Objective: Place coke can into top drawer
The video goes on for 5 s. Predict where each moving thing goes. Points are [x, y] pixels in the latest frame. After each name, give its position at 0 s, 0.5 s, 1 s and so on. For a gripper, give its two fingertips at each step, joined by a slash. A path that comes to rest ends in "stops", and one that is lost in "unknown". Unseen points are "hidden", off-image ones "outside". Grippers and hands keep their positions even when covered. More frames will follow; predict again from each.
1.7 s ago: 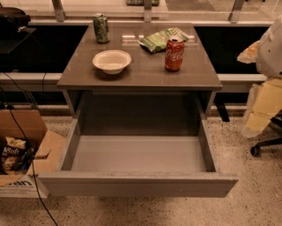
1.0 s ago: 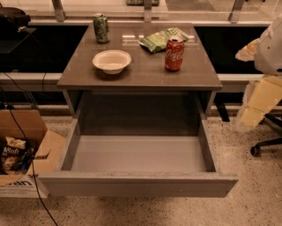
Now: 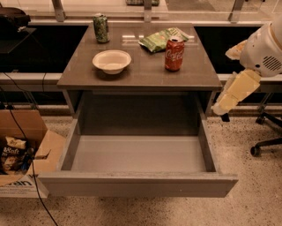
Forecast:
robot gripper with yellow fingers: [216, 111]/[226, 54] [207, 105]/[221, 51] [195, 95]/[213, 46] [184, 85]/[205, 41] [182, 79]/[203, 40] [179, 73]/[200, 38] [172, 70]/[193, 38] [163, 69]/[185, 38] [159, 66]/[179, 38] [156, 64]/[175, 39] [157, 58]/[170, 42]

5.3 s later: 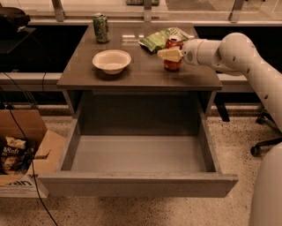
red coke can: [174, 53] [172, 50] [173, 46] [173, 47] [173, 57] [175, 66] [172, 71] [172, 87] [173, 103] [174, 120] [173, 124]
robot gripper with yellow fingers: [159, 54]/[167, 45] [160, 51]/[166, 43] [162, 48]/[167, 39] [162, 51]/[167, 40] [162, 63]/[167, 50] [164, 73]/[168, 58] [162, 79]/[166, 64] [162, 94]/[166, 80] [164, 110]/[167, 96] [165, 126]/[168, 112] [164, 130]/[167, 117]

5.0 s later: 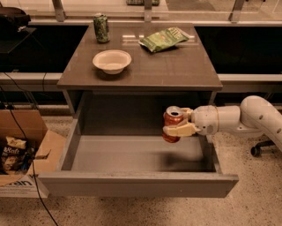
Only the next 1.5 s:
red coke can: [173, 124] [170, 133] [165, 138] [159, 140]
robot gripper with yellow fingers: [164, 130]/[167, 117] [162, 139]/[165, 126] [157, 144]/[160, 131] [152, 147]/[154, 134]

